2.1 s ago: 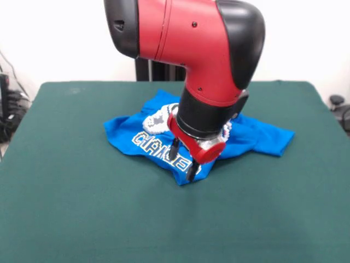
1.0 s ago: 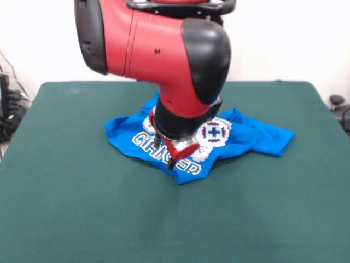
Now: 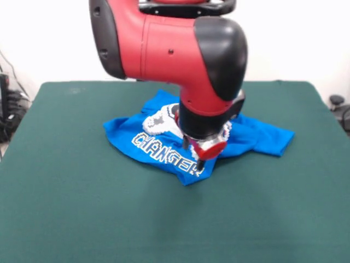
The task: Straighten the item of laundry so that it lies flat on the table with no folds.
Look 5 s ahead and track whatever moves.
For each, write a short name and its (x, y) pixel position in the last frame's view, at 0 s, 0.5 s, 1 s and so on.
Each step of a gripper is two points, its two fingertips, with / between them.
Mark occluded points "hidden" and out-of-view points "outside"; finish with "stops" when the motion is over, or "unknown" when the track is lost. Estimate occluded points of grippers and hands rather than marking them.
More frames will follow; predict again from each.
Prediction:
gripper: (195, 167)/(185, 151) (221, 168)/(208, 152) (222, 181)/(209, 165) (213, 186)/(201, 169) (209, 182)/(209, 182) (208, 183)/(208, 183) (209, 183)/(198, 166) (210, 185)/(198, 168) (211, 190)/(198, 173) (210, 191)/(197, 174) (204, 185)/(192, 168)

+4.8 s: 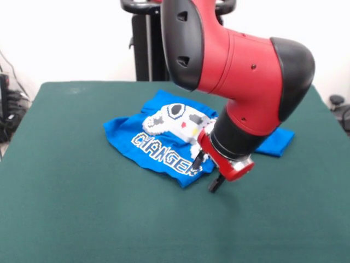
gripper: (208, 188)/(196, 172) (202, 182)/(190, 165) (201, 181)/(190, 165) (200, 181)/(189, 165) (198, 179)/(187, 163) (197, 179)/(186, 162) (193, 182)/(181, 166) (192, 183)/(181, 167) (192, 183)/(191, 182) stops

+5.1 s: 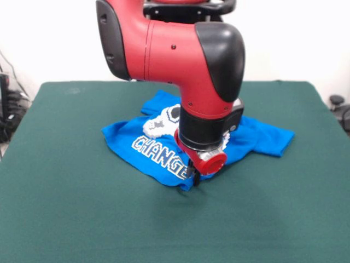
gripper: (191, 183)/(191, 183) (191, 183)/(191, 183) (191, 182)/(191, 182) (192, 182)/(192, 182) (192, 181)/(192, 181) (192, 181)/(192, 181) (191, 181)/(191, 181) (192, 181)/(192, 181) (193, 173)/(193, 173) (194, 173)/(194, 173) (193, 189)/(193, 189)

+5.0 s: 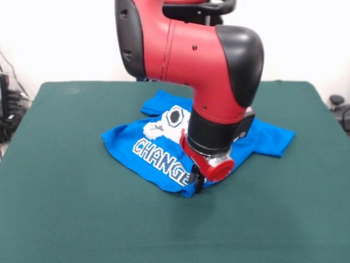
blue printed T-shirt: (192, 143) (192, 143) (192, 143) (193, 144) (195, 147) (196, 155) (196, 158) (196, 158) (196, 158) (197, 160) (199, 162)
gripper: (193, 189)/(193, 189) (193, 190)/(193, 190) (193, 189)/(193, 189) (194, 191)/(194, 191) (196, 187)/(196, 187) (197, 209)/(197, 209) (198, 217)/(198, 217) (198, 217)/(198, 217) (198, 217)/(198, 217) (203, 217)/(203, 217) (209, 218)/(209, 218)

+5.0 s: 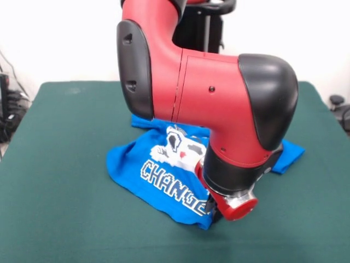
blue printed T-shirt: (199, 162) (200, 167) (200, 168) (199, 168) (200, 169) (199, 179) stops
gripper: (210, 218)/(210, 218) (211, 227)/(211, 227) (208, 227)/(208, 227) (202, 219)/(202, 219) (195, 211)/(195, 211) (183, 224)/(178, 215) (185, 227)/(174, 203) (176, 186)/(166, 164) (161, 174)/(152, 154) (147, 183)/(137, 165) (142, 172)/(133, 156)

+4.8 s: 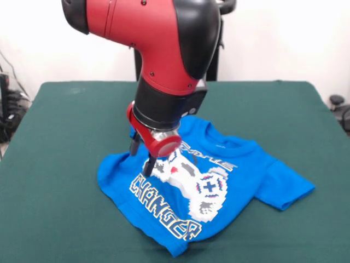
blue printed T-shirt: (199, 179) (199, 179) (199, 179) (199, 179) (198, 179) (197, 178) (192, 177) (181, 175) (170, 175) (159, 174) (156, 174)
gripper: (142, 173)/(133, 156) (141, 165)/(131, 149) (133, 159)/(123, 144) (130, 167)/(119, 152) (127, 171)/(116, 157) (118, 166)/(113, 159) (105, 161)/(105, 161) (92, 160)/(92, 160) (80, 163)/(80, 163) (72, 162)/(72, 162) (67, 161)/(57, 147)

